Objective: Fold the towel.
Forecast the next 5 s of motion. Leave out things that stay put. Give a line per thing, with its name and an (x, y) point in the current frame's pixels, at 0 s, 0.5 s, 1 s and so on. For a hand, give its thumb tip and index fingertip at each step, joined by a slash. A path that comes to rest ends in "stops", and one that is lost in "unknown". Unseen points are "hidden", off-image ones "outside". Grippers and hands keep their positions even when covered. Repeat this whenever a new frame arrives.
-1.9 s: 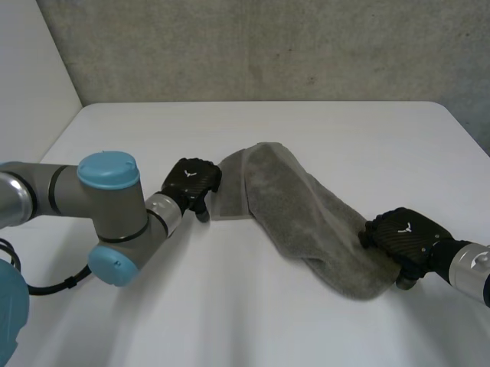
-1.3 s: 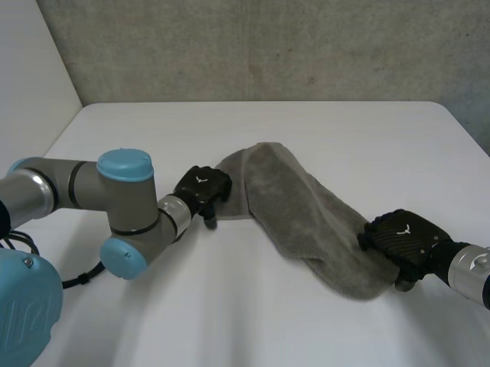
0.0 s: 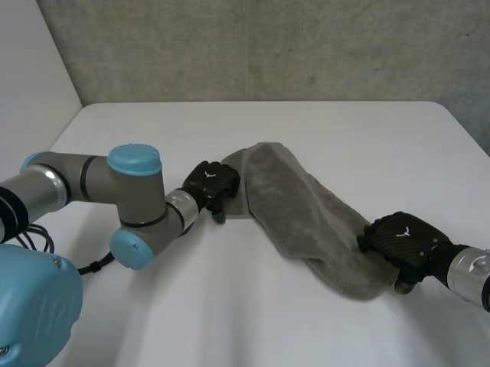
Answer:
gray towel: (302, 218) (302, 218) (302, 218) (302, 217) (305, 217) (304, 217) (304, 217) (296, 221) (294, 206) (269, 144) (250, 150)
left hand: (220, 221)/(233, 196) (220, 220)/(232, 196) (218, 214)/(229, 195) (215, 209)/(225, 194) (214, 212)/(230, 174) (222, 200)/(237, 160) (226, 196)/(235, 181) (209, 190)/(220, 176) (195, 169)/(207, 153) (105, 32)/(115, 23) (104, 83)/(113, 67)
right hand: (400, 290)/(361, 249) (400, 290)/(361, 249) (400, 290)/(361, 249) (400, 290)/(361, 249) (400, 290)/(361, 249) (400, 290)/(361, 249) (400, 291)/(361, 249) (399, 287)/(366, 253) (410, 205)/(391, 190) outside (400, 108)/(379, 98)

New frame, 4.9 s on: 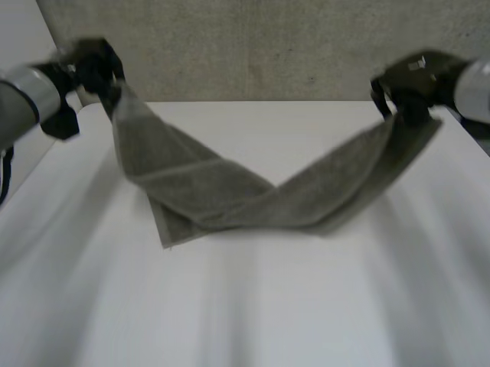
gray towel: (260, 177) (211, 38) (255, 188) (279, 227) (286, 236) (285, 233) (264, 153) (272, 193) (234, 73) (238, 199) (241, 226)
left hand: (113, 101)/(122, 83) (65, 14)/(77, 3) (122, 171)/(127, 157) (134, 197)/(138, 181) (136, 200)/(140, 185) (135, 200)/(139, 185) (78, 133)/(82, 118) (115, 122)/(119, 105) (100, 31)/(95, 14) (102, 164)/(105, 150) (108, 198)/(112, 184)
right hand: (406, 124)/(387, 118) (375, 42)/(350, 21) (416, 192)/(398, 180) (412, 203)/(367, 163) (359, 199)/(317, 160) (278, 197)/(263, 183) (342, 92)/(320, 73) (345, 119)/(326, 106) (333, 83)/(312, 63) (349, 241)/(305, 205) (364, 260)/(322, 224)

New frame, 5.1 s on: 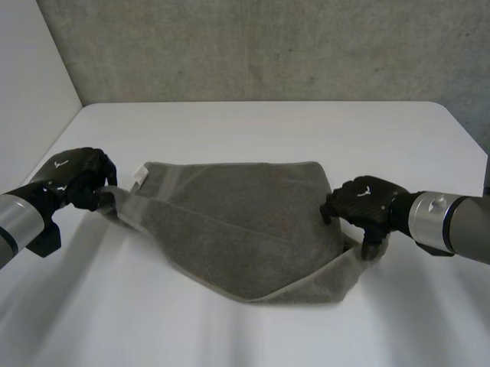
gray towel: (241, 227) (237, 224) (246, 203) (240, 89) (236, 98) (257, 187) (279, 208) (272, 219) stops
left hand: (109, 200)/(113, 185) (106, 195)/(110, 180) (68, 126)/(73, 111) outside outside (99, 171)/(104, 157) (103, 174)/(106, 160) (134, 186)/(135, 162) (140, 190)/(139, 148) (131, 224)/(141, 180) (133, 237)/(142, 193)
right hand: (367, 257)/(327, 222) (381, 235)/(366, 224) (422, 140)/(406, 126) outside outside (413, 173)/(399, 164) (445, 150)/(429, 138) (413, 177)/(392, 149) (424, 151)/(400, 90) (426, 221)/(386, 161) (422, 253)/(384, 200)

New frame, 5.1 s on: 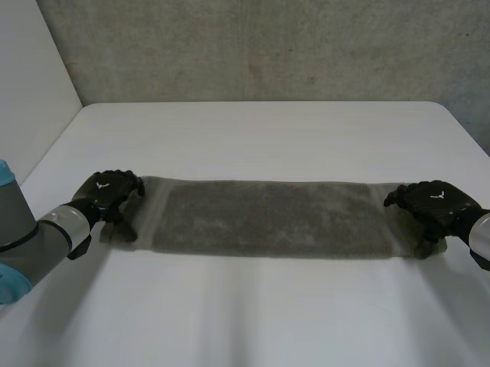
gray towel: (273, 219) (273, 219) (273, 219) (268, 220) (256, 223) (244, 226) (238, 227) (235, 226) stops
left hand: (134, 238)/(142, 194) (130, 237)/(140, 193) (127, 236)/(138, 192) (126, 234)/(139, 190) (130, 232)/(143, 186) (133, 229)/(147, 181) (141, 227)/(154, 179) (151, 225)/(162, 177) (158, 228)/(170, 180) (158, 246)/(178, 206) (158, 256)/(181, 224)
right hand: (421, 255)/(385, 205) (420, 252)/(393, 215) (419, 248)/(401, 225) (403, 244)/(386, 224) (364, 238)/(336, 208) (324, 232)/(286, 192) (313, 239)/(273, 196) (319, 255)/(284, 213) (324, 267)/(293, 228) (321, 266)/(295, 230) (308, 265)/(285, 234)

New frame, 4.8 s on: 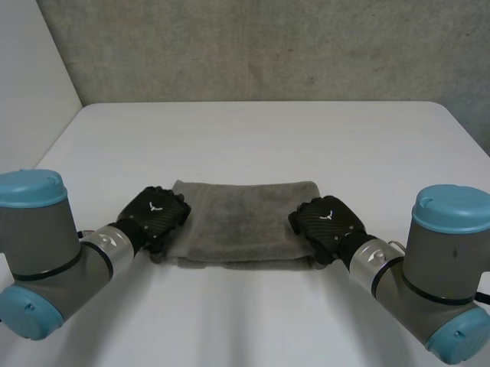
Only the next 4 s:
gray towel: (234, 225) (234, 225) (249, 227) (265, 228) (270, 228) (265, 228) (253, 231) (248, 235) (244, 240)
left hand: (158, 258)/(182, 222) (158, 255)/(179, 228) (173, 261)/(194, 235) (188, 268)/(209, 243) (184, 266)/(209, 225) (183, 233)/(206, 177) (189, 185)/(203, 122) (188, 177)/(201, 110) (186, 168)/(199, 99)
right hand: (319, 265)/(296, 232) (291, 265)/(268, 238) (315, 264)/(296, 236) (340, 263)/(324, 234) (353, 260)/(338, 238) (314, 249)/(295, 226) (264, 220)/(240, 178) (309, 180)/(293, 116) (353, 140)/(346, 54)

